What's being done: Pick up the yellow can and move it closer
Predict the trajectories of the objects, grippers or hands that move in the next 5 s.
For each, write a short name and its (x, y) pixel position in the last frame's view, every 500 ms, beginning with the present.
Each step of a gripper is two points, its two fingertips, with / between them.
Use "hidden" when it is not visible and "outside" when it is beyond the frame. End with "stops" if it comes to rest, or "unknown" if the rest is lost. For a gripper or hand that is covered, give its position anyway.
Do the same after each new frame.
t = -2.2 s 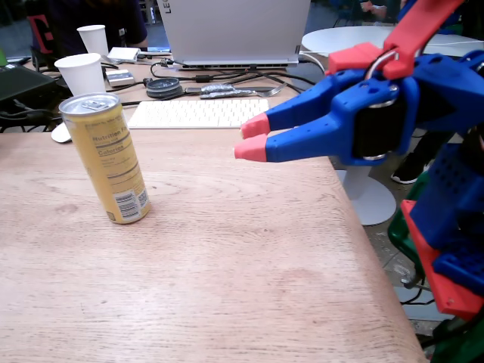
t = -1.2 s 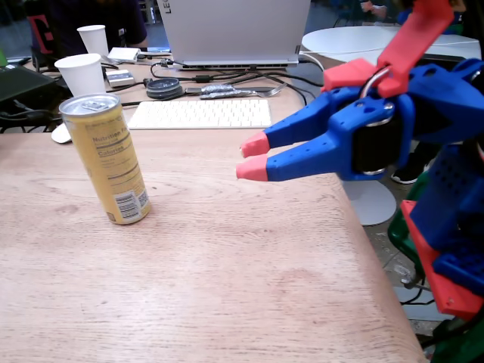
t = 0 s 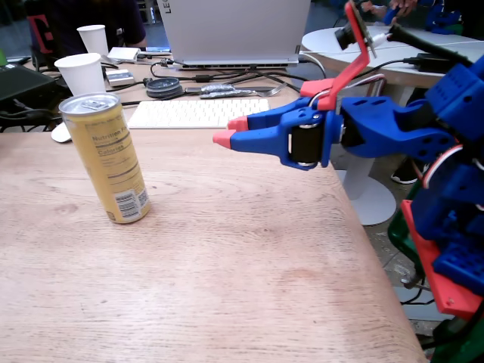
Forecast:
yellow can: (107, 157) (107, 157) (107, 157) (103, 157) (97, 156) (98, 154) (96, 153) (91, 152) (90, 148) (96, 145) (104, 143)
gripper: (215, 134)/(216, 134) (194, 146)/(211, 139) (148, 134)/(178, 127) (107, 128)/(141, 121) (56, 141)/(97, 129) (84, 121)/(121, 115) (73, 125)/(112, 118) (69, 128)/(108, 121) (61, 130)/(84, 126) (56, 134)/(77, 129) (69, 119)/(91, 115)

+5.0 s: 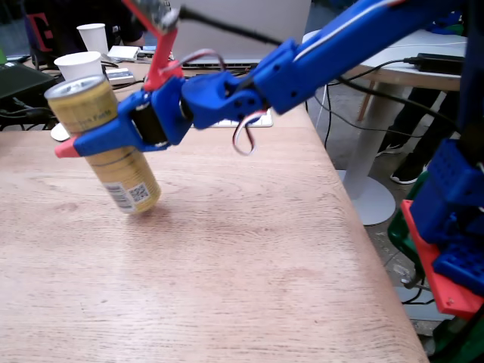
yellow can: (104, 143) (162, 157) (219, 172) (272, 188) (279, 192) stops
gripper: (69, 119)/(91, 115) (152, 68)/(167, 68) (211, 111)/(216, 106) (234, 169)/(236, 158) (238, 175)/(239, 163) stops

